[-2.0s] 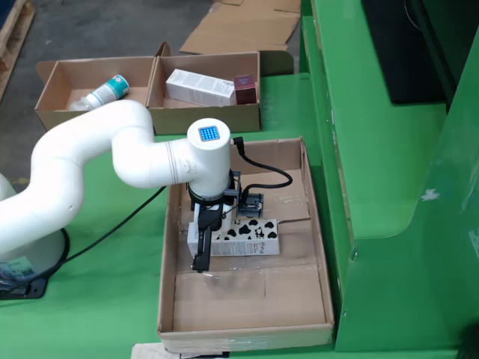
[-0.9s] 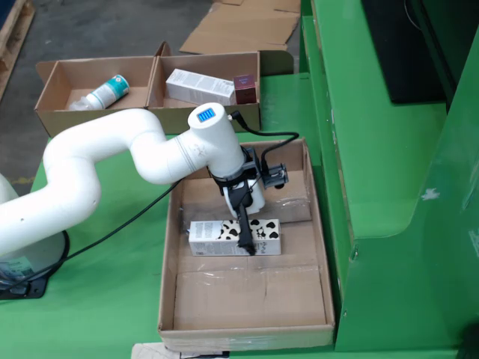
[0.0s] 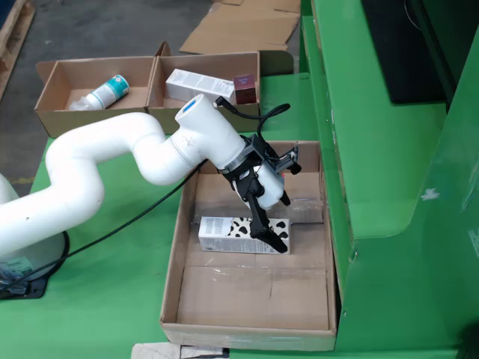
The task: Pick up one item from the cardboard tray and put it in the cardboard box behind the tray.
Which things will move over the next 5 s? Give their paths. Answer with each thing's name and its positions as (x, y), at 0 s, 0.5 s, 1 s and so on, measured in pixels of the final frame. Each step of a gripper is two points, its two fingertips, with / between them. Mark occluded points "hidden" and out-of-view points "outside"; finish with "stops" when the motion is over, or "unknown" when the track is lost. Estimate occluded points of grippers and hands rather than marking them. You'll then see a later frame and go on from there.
white cow-print carton: (244, 235) (244, 235) (244, 235) (243, 235) (239, 233) (235, 229) (234, 224) (235, 220) (239, 215) stops
large cardboard tray: (253, 246) (253, 246) (253, 246) (252, 246) (249, 244) (247, 238) (245, 236) (245, 236) (249, 233) stops
robot's right gripper: (290, 207)/(286, 249) (290, 207)/(286, 249) (286, 210)/(282, 251) (277, 213)/(271, 261) (252, 207)/(250, 256) (238, 197)/(237, 248) (239, 203)/(238, 246) (242, 209)/(242, 236) (244, 212)/(244, 233) stops

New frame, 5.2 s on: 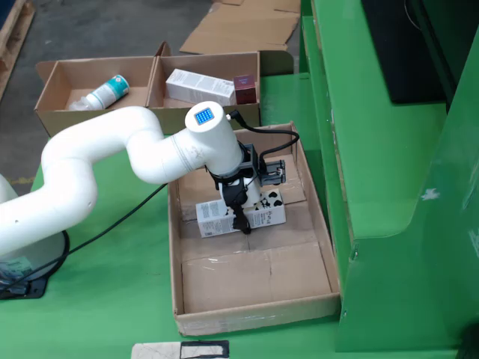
white cow-print carton: (241, 213) (241, 213) (241, 213) (229, 212) (219, 205) (219, 192) (231, 177) (243, 156) (251, 123) (255, 95) (251, 91)
large cardboard tray: (249, 231) (249, 231) (249, 231) (235, 233) (224, 235) stops
robot's right gripper: (245, 212)/(245, 232) (245, 212)/(245, 232) (245, 212)/(245, 232) (243, 211)/(242, 232) (228, 205)/(227, 226) (229, 193)/(228, 213) (234, 182)/(234, 202) (258, 151)/(259, 172) (271, 112)/(275, 133) (264, 86)/(269, 107) (262, 86)/(268, 107)

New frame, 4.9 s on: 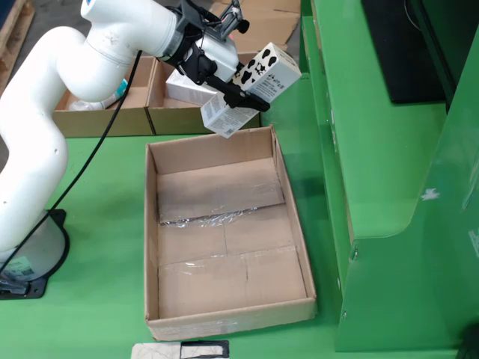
white cow-print carton: (251, 91) (251, 91) (251, 91) (251, 91) (250, 82) (248, 62) (246, 41) (202, 29) (149, 18) (108, 11) (122, 19)
robot's right gripper: (262, 87)/(268, 107) (262, 86)/(268, 107) (262, 86)/(268, 107) (262, 86)/(268, 107) (262, 86)/(268, 107) (284, 88)/(290, 102) (259, 38)/(271, 43) (221, 9)/(235, 8) outside outside (118, 7)/outside

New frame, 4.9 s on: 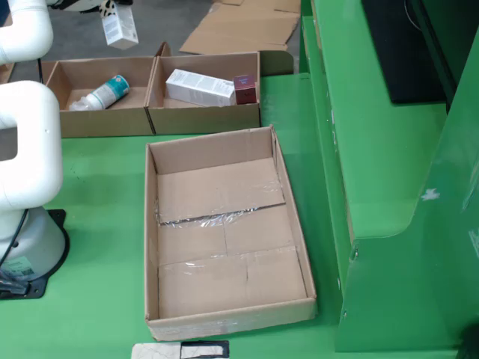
white cow-print carton: (118, 19) (135, 22) (125, 39) (112, 60) (107, 88) (112, 98) (128, 95) (136, 92) (139, 90) stops
white and teal bottle: (102, 95) (102, 95) (102, 95) (102, 95) (102, 95) (101, 95) (100, 96) (100, 96) (101, 95) (88, 96) (88, 96)
robot's right gripper: (116, 7)/outside (137, 8)/(154, 3) (136, 22)/(156, 20) (107, 49)/(127, 47) (111, 89)/(131, 87) (118, 104)/(137, 101) (140, 94)/(155, 86) (144, 82)/(160, 70) (135, 76)/(162, 56) (128, 77)/(161, 51) (131, 75)/(163, 50)

